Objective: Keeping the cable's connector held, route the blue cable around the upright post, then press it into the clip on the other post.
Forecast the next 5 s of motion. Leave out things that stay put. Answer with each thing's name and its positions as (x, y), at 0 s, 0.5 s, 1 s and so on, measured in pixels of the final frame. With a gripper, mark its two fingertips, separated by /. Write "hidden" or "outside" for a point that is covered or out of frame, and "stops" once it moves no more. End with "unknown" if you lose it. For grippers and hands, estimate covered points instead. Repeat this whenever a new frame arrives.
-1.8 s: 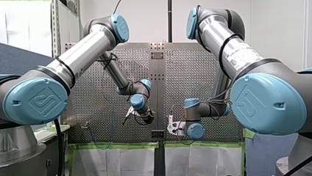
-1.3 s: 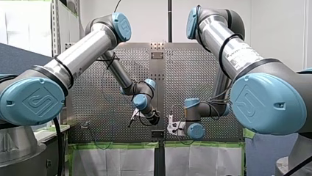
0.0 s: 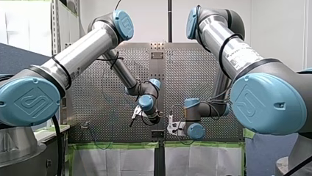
left gripper: (161, 113)/(159, 116) (161, 113)/(160, 116) (162, 112)/(160, 115) (160, 112)/(159, 115) (160, 112)/(159, 115) (160, 113)/(159, 116) (162, 114)/(160, 117) (163, 116)/(162, 119) (163, 117)/(162, 120) (162, 120)/(161, 123) (162, 120)/(161, 123)
right gripper: (176, 123)/(176, 125) (176, 123)/(176, 125) (176, 123)/(176, 125) (176, 123)/(176, 125) (177, 123)/(177, 125) (177, 123)/(177, 125) (179, 122)/(179, 125) (182, 121)/(182, 124) (185, 122)/(185, 125) (187, 121)/(187, 124) (189, 120)/(189, 123)

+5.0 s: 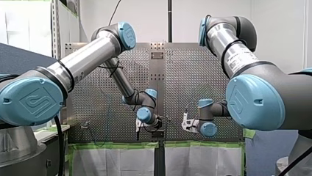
left gripper: (162, 120)/(161, 123) (164, 119)/(162, 122) (165, 118)/(163, 121) (164, 119)/(163, 122) (164, 119)/(162, 122) (163, 116)/(162, 119) (162, 115)/(161, 117) (162, 114)/(160, 117) (161, 113)/(160, 116) (166, 115)/(164, 118) (169, 116)/(167, 119)
right gripper: (189, 120)/(189, 123) (192, 120)/(192, 123) (195, 119)/(195, 122) (196, 119)/(196, 122) (196, 118)/(196, 121) (197, 117)/(197, 120) stops

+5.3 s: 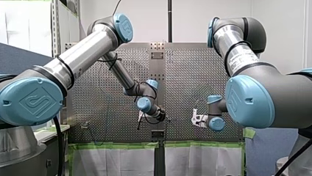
left gripper: (168, 116)/(166, 119) (168, 117)/(167, 120) (166, 114)/(165, 117) (162, 108)/(160, 113) (157, 102)/(156, 108) (151, 97)/(149, 104) (144, 93)/(142, 99) (137, 88)/(135, 95) (133, 85)/(131, 91) stops

